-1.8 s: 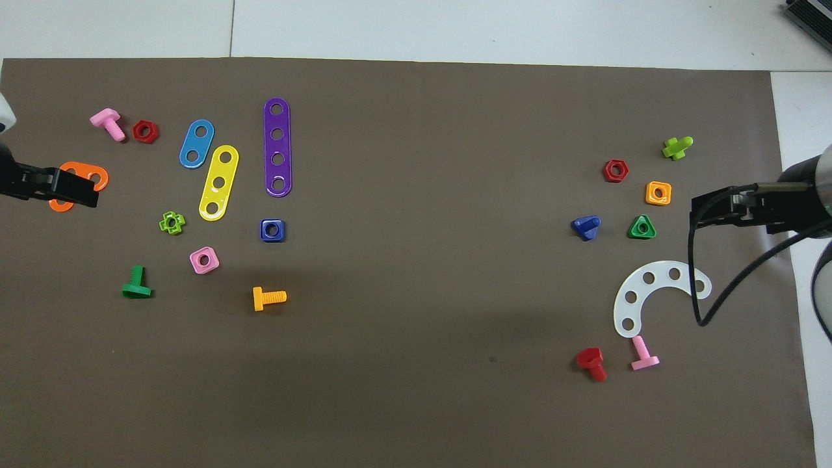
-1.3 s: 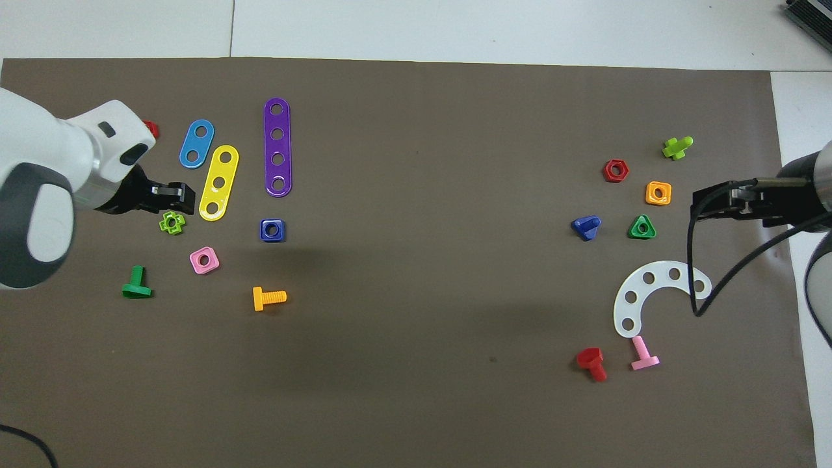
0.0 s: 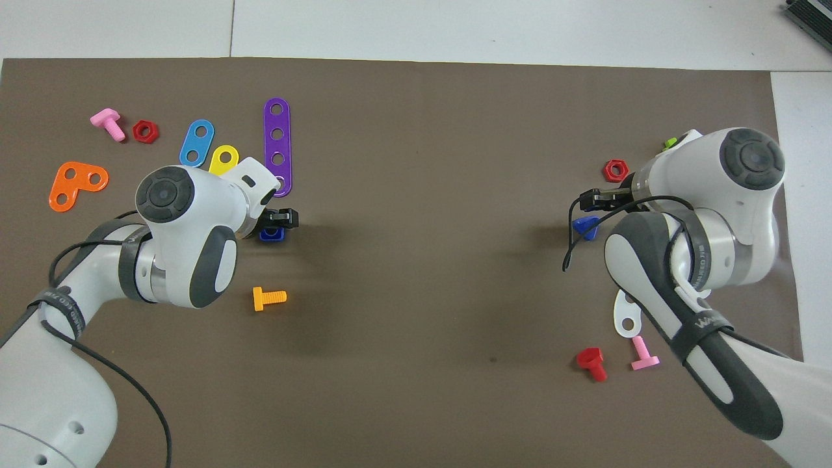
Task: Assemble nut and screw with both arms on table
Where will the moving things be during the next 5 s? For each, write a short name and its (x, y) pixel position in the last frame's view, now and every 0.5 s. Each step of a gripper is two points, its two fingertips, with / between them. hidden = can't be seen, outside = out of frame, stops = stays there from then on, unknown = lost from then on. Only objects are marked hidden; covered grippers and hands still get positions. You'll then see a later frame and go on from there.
blue square nut: (272, 230) (267, 232) (262, 223) (261, 212) (267, 211) (274, 209) (303, 201) (351, 201) (413, 209) (421, 216) (420, 220)
blue screw: (586, 227) (586, 228) (583, 228) (555, 225) (501, 223) (447, 222) (417, 224) stops
robot's left gripper: (290, 220)/(253, 222) (280, 229)/(258, 230) (278, 220)/(255, 221) (267, 204)/(242, 205) (266, 200)/(241, 202) (297, 200)/(272, 204) (318, 192)/(293, 199) (364, 191)/(340, 199) (432, 201)/(409, 209) (432, 205)/(409, 212) (430, 217)/(407, 224)
robot's right gripper: (637, 206)/(596, 205) (617, 214)/(582, 215) (608, 219)/(587, 220) (579, 209)/(569, 209) (503, 205)/(494, 203) (438, 209)/(429, 206) (442, 212)/(420, 203) (569, 165)/(519, 147) (706, 179)/(645, 165) (769, 193)/(699, 187) (762, 203)/(692, 200)

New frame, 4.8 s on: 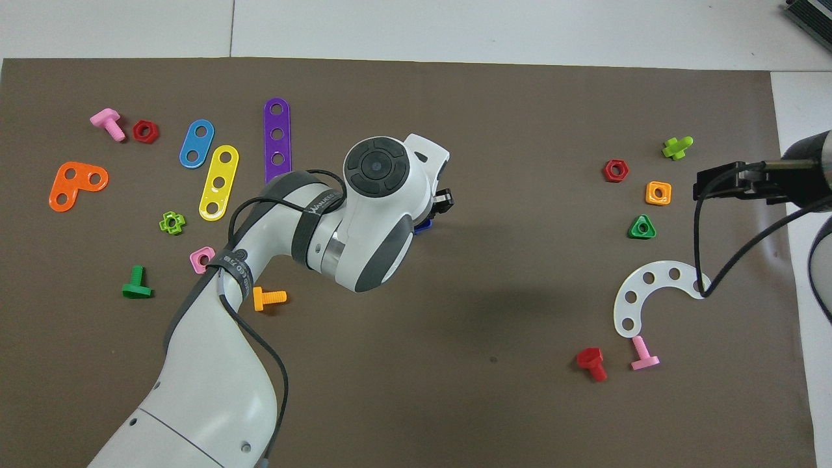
robot's left gripper: (430, 212)/(407, 219) (430, 217)/(407, 223) (431, 215)/(408, 222) (430, 212)/(408, 220) (424, 210)/(403, 218) (420, 223)/(399, 231) (422, 214)/(389, 224) (351, 162)/(305, 177) (191, 181)/(138, 185) (113, 219)/(48, 218) (97, 207)/(26, 207)

